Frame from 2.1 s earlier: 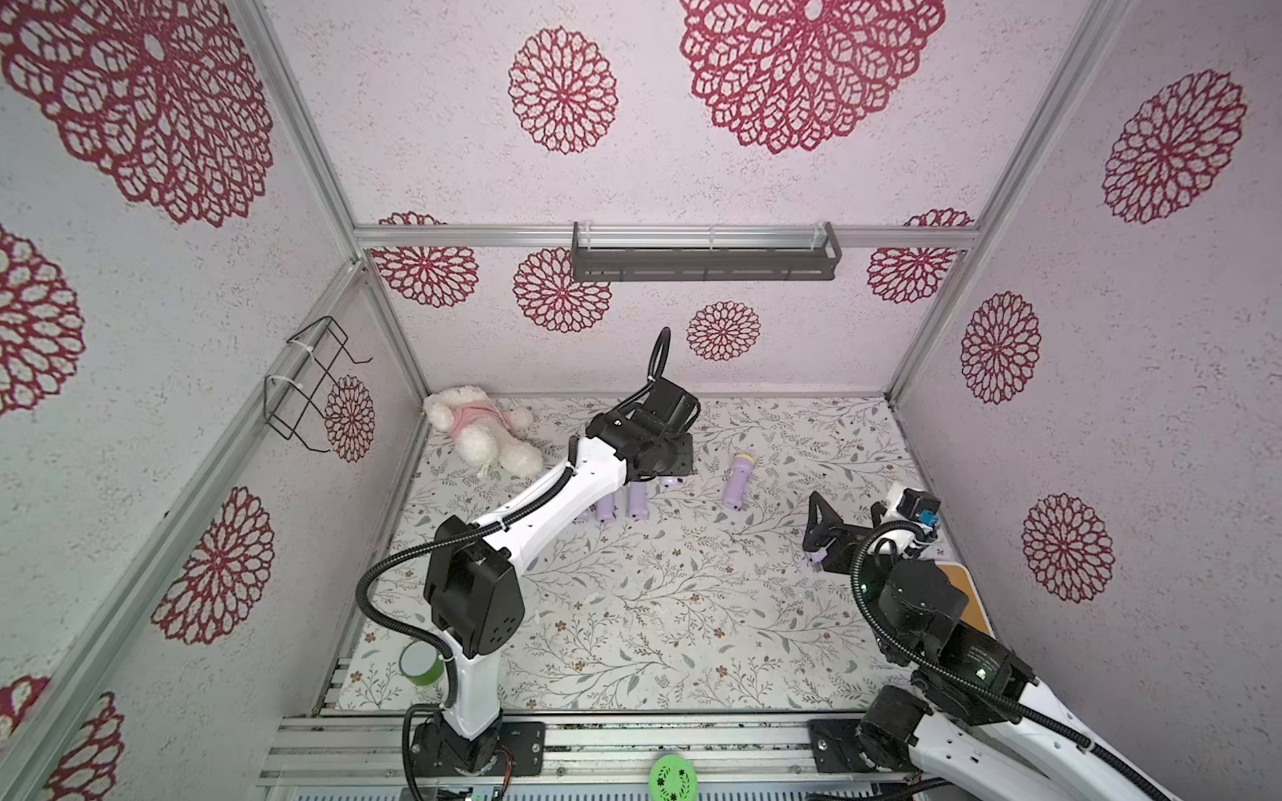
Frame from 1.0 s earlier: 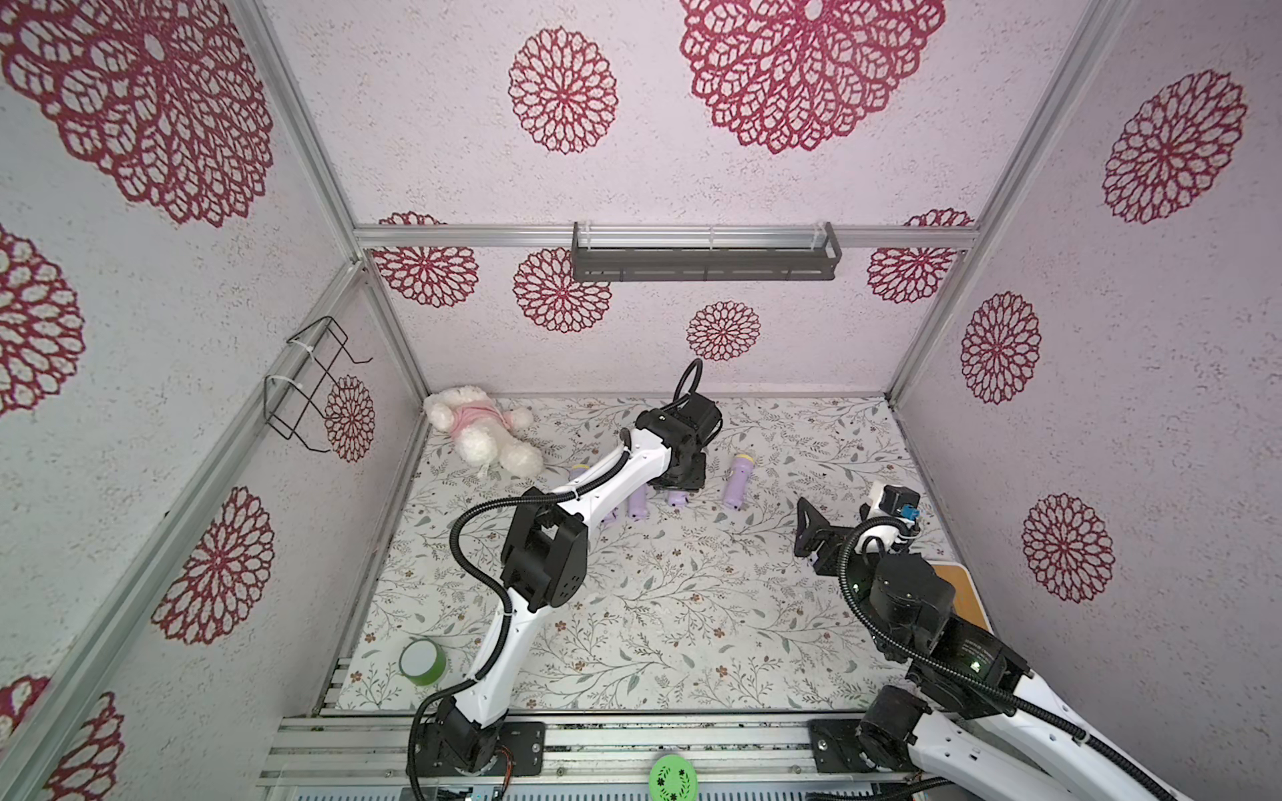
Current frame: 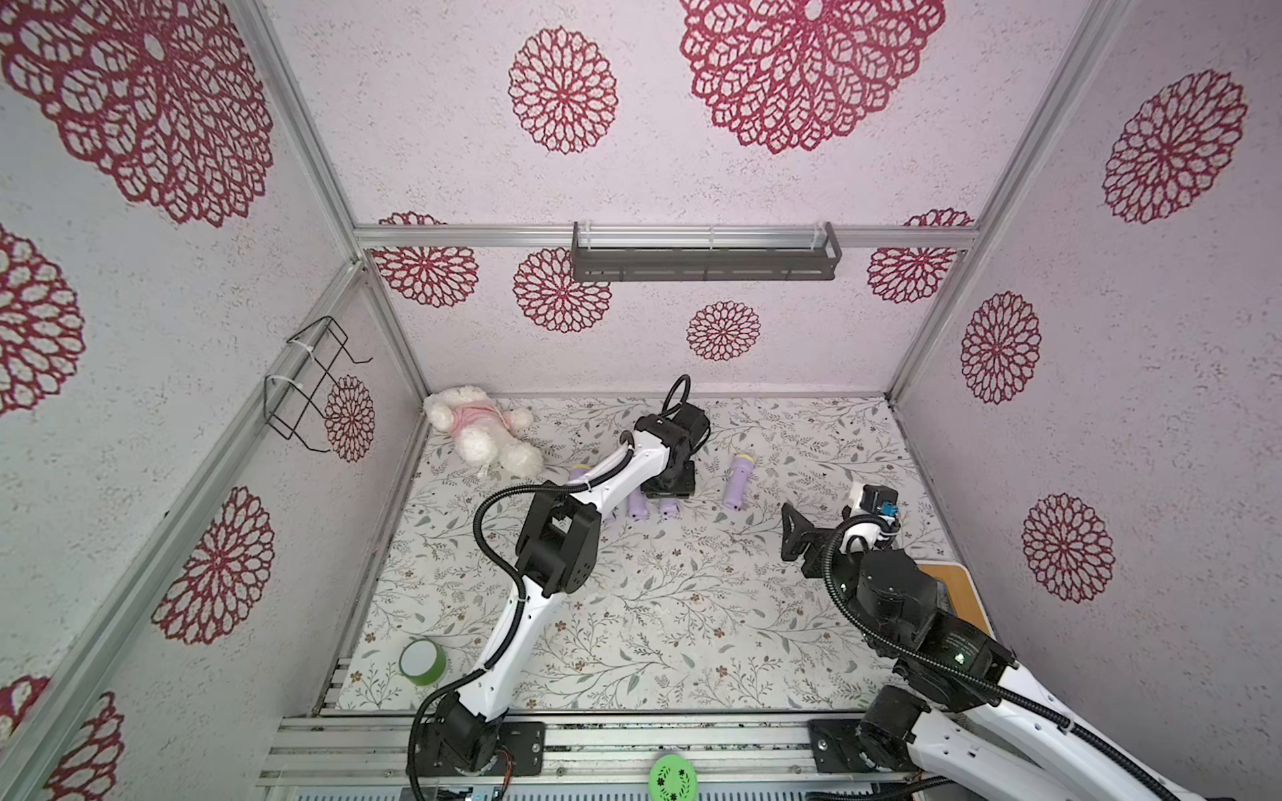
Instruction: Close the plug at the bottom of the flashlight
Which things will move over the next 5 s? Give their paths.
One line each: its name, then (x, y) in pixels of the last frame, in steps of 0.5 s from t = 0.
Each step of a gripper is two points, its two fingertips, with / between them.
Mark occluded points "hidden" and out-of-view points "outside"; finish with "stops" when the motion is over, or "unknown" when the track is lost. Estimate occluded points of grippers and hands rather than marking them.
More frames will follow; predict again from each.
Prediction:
robot's left gripper: (661, 495)/(679, 495) (660, 499)/(677, 499) (661, 500)/(678, 500) (658, 501)/(679, 501) (659, 495)/(683, 496) (660, 495)/(690, 496) (658, 462)/(700, 464) (612, 426)/(665, 436) (578, 478)/(629, 499) (604, 482)/(651, 511) (614, 484)/(657, 515)
robot's right gripper: (781, 508)/(838, 510) (779, 510)/(837, 512) (778, 510)/(835, 512) (777, 510)/(834, 512) (776, 510)/(832, 513) (777, 510)/(833, 512) (775, 509)/(831, 512) (761, 484)/(815, 494) (742, 466)/(789, 481) (731, 469)/(770, 482) (731, 477)/(763, 489)

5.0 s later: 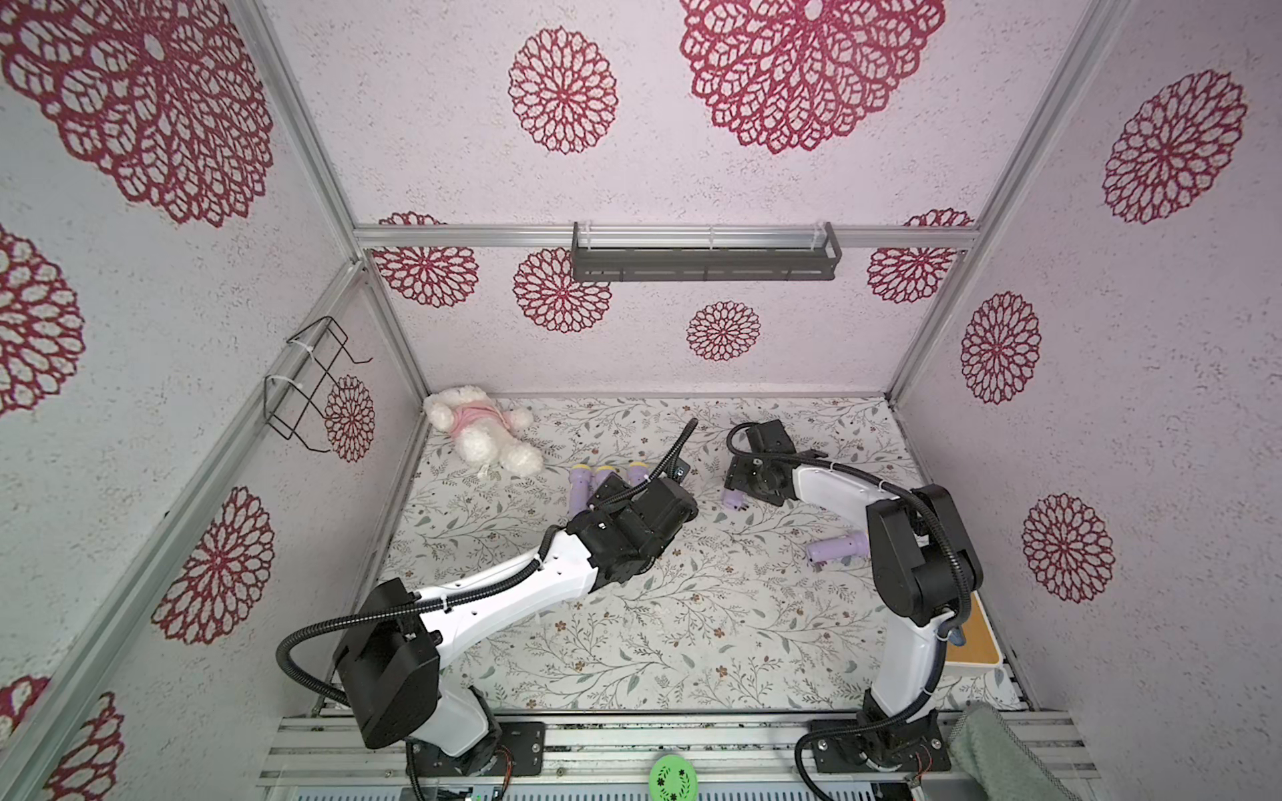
robot's left gripper: (614, 484)/(657, 515) (617, 487)/(658, 520) (617, 488)/(658, 522) (618, 488)/(658, 521) (618, 490)/(657, 524) (619, 488)/(659, 522) (629, 495)/(667, 531) (653, 513)/(688, 557) (678, 511)/(716, 558) (705, 515)/(737, 562) (713, 512)/(745, 561)

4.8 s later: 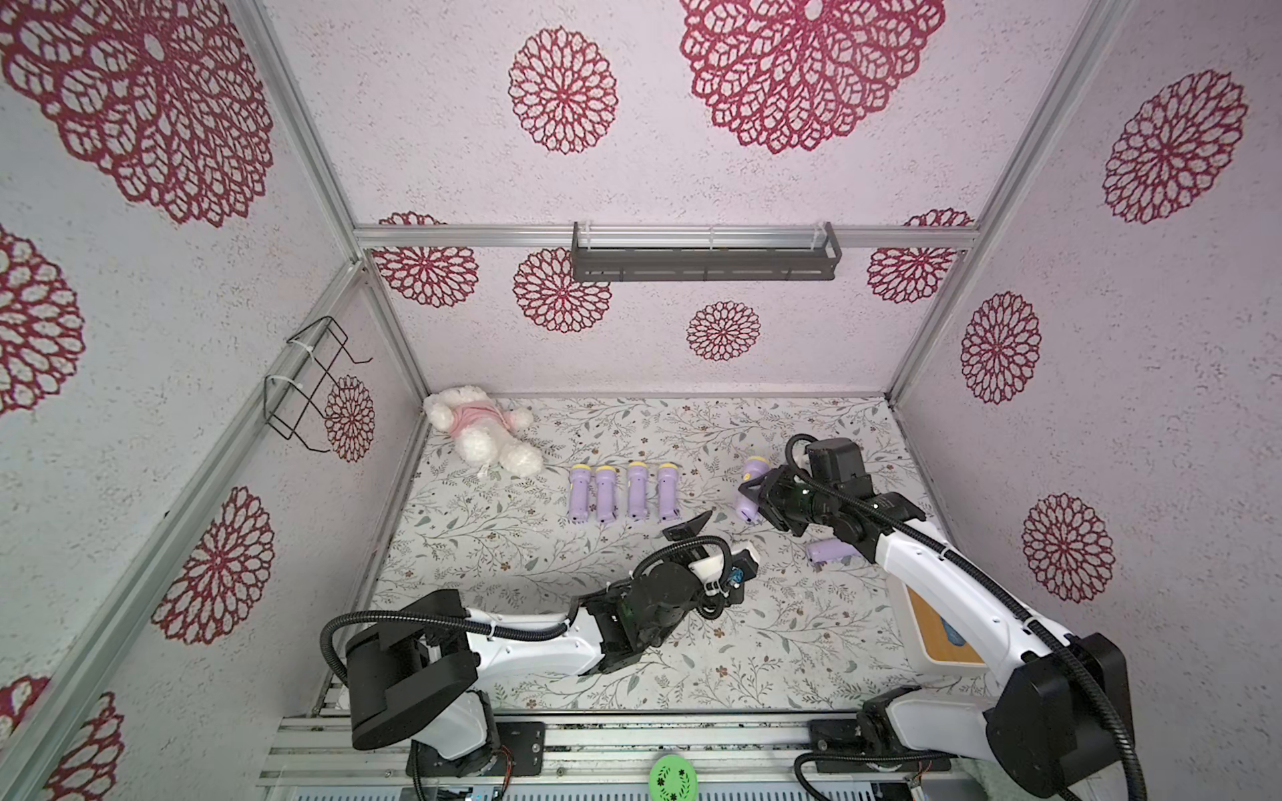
robot's left gripper: (710, 514)/(742, 562) (720, 501)/(751, 548) (727, 499)/(754, 541) (732, 504)/(754, 540) (735, 507)/(756, 540) (740, 509)/(758, 538) stops

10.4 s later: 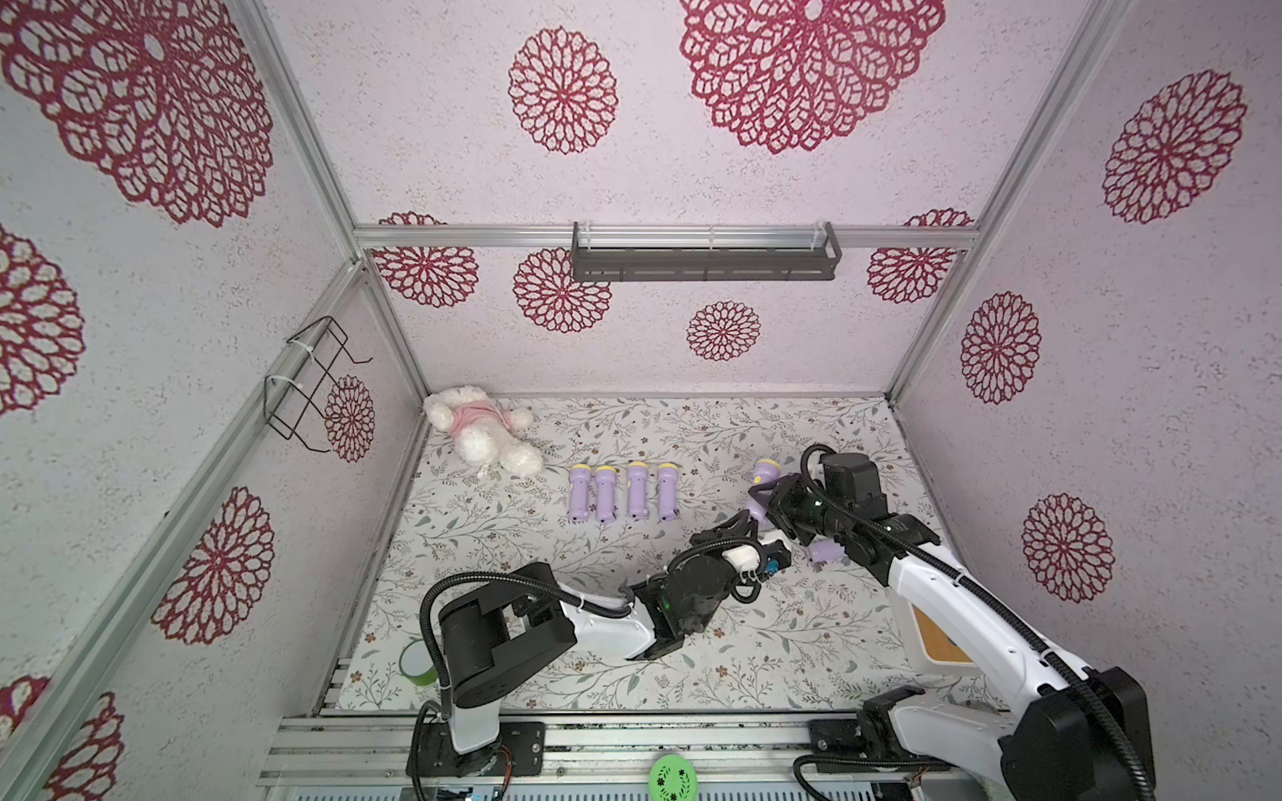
purple flashlight with yellow rim: (761, 491) (760, 491) (759, 491) (758, 491) (756, 491) (758, 481) (746, 475) (726, 475) (710, 482) stops
robot's left gripper: (747, 512)/(754, 521) (746, 511)/(751, 518) (746, 511)/(750, 517) (741, 509)/(749, 518) (733, 505)/(745, 519) (715, 489)/(740, 515) (636, 426)/(691, 456) (547, 438)/(607, 445) (522, 442)/(582, 439) stops
robot's right gripper: (750, 492)/(759, 506) (749, 491)/(758, 505) (749, 490)/(757, 505) (747, 492)/(756, 506) (747, 493)/(756, 507) (749, 484)/(760, 496) (743, 479)/(758, 487) (706, 482)/(722, 486) (698, 489)/(714, 492) stops

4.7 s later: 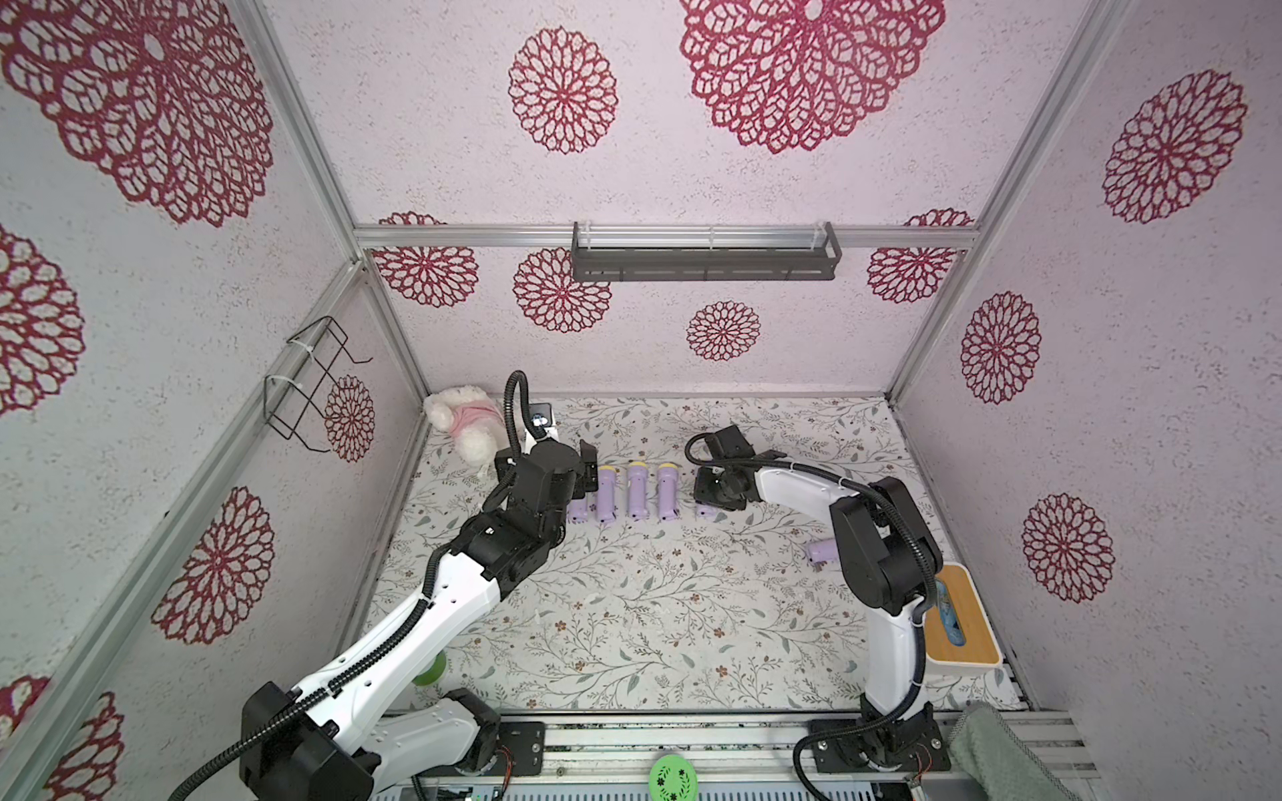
robot's left gripper: (521, 448)/(580, 444) (522, 449)/(581, 446) (523, 449)/(582, 446) (525, 449)/(584, 447) (525, 449)/(584, 447) (526, 448)/(585, 446) (526, 446)/(585, 445) (539, 446)/(597, 449) (615, 468)/(666, 497) (685, 525)/(718, 576) (695, 541)/(720, 595)
robot's right gripper: (698, 493)/(713, 497) (693, 490)/(708, 494) (691, 491)/(706, 496) (690, 492)/(705, 496) (688, 493)/(704, 497) (687, 493)/(705, 497) (682, 492)/(717, 500) (715, 467)/(760, 485) (795, 495)/(842, 527) (819, 534)/(859, 571) (823, 542)/(855, 580)

